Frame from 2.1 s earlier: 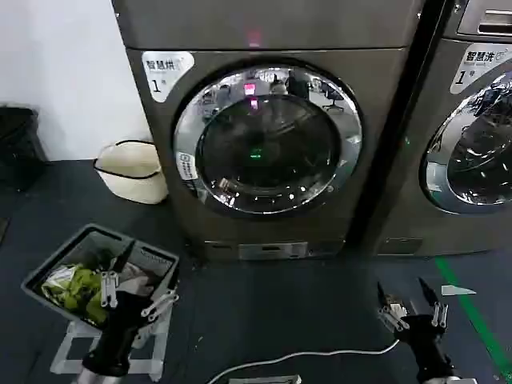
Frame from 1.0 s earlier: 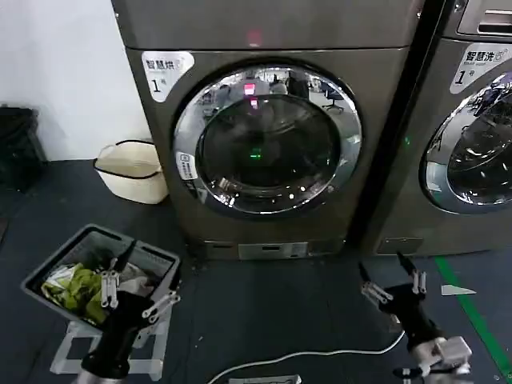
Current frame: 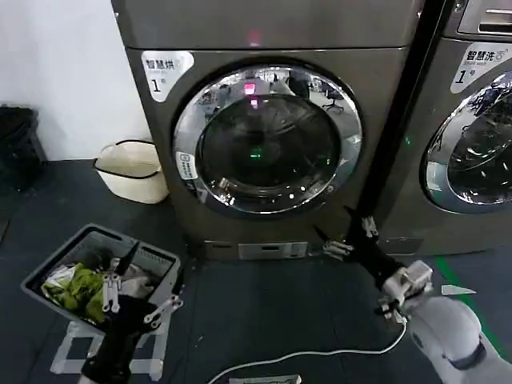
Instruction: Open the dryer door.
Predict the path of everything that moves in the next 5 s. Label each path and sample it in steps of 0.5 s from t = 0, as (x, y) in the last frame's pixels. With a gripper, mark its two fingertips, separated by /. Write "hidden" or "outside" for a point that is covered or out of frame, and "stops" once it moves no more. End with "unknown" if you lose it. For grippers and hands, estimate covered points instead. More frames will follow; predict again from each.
right gripper: (313, 226)/(345, 206) (293, 210)/(323, 190) (274, 198)/(303, 176) (255, 195)/(284, 170) (235, 191)/(264, 165) (219, 189)/(249, 162) (204, 186)/(235, 160) (192, 184)/(222, 157) (183, 181)/(212, 154) (176, 179)/(205, 152) (172, 181)/(200, 153)

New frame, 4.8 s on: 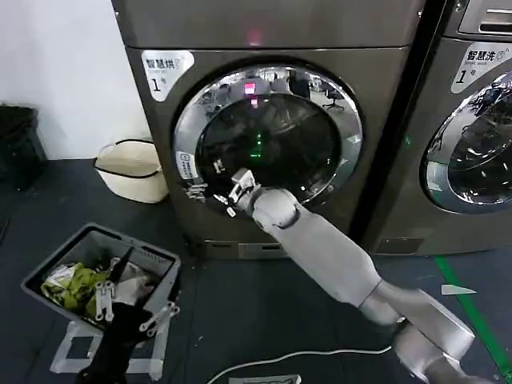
round dryer door with chrome rim: (267, 142) (267, 142) (266, 144) (264, 149) (263, 156) (266, 163) (271, 171) (281, 181) (293, 192) (324, 210) (368, 225)
left gripper: (133, 246)/(179, 272) (132, 246)/(179, 272) (129, 243)/(177, 266) (125, 237)/(174, 257) (110, 225)/(158, 246) (94, 205)/(139, 226) (127, 191)/(165, 220) (168, 188)/(198, 225) (211, 187)/(233, 233) (241, 193)/(263, 234) (271, 191)/(291, 232)
right gripper: (173, 179)/(202, 152) (170, 183)/(199, 154) (170, 195)/(196, 163) (173, 213)/(193, 177) (178, 232)/(195, 190) (188, 250)/(199, 206) (203, 270)/(211, 219) (234, 275)/(241, 223) (269, 276)/(276, 224) (328, 257)/(351, 220) (427, 276)/(441, 250)

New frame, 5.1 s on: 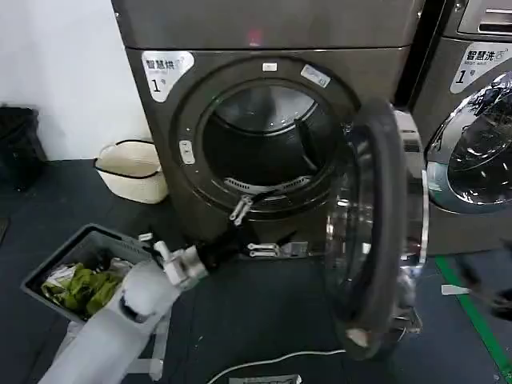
round dryer door with chrome rim: (378, 228) (408, 230) (421, 230) (426, 228) (440, 218) (447, 208) (450, 203) stops
left gripper: (277, 190)/(297, 232) (312, 188)/(332, 230) (346, 190)/(361, 234) (376, 192)/(392, 236) (394, 187)/(410, 229) (398, 177)/(416, 219) (394, 171)/(418, 213) (390, 170)/(416, 218) (348, 193)/(370, 242) (281, 213)/(305, 253) (195, 232)/(228, 256)

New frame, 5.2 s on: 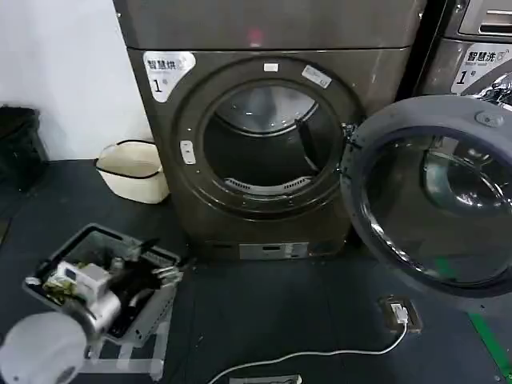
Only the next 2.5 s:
left gripper: (161, 239)/(197, 258) (134, 251)/(156, 272) (114, 260)/(128, 282) (109, 262)/(122, 281) (104, 263)/(117, 280) (101, 264)/(114, 280)

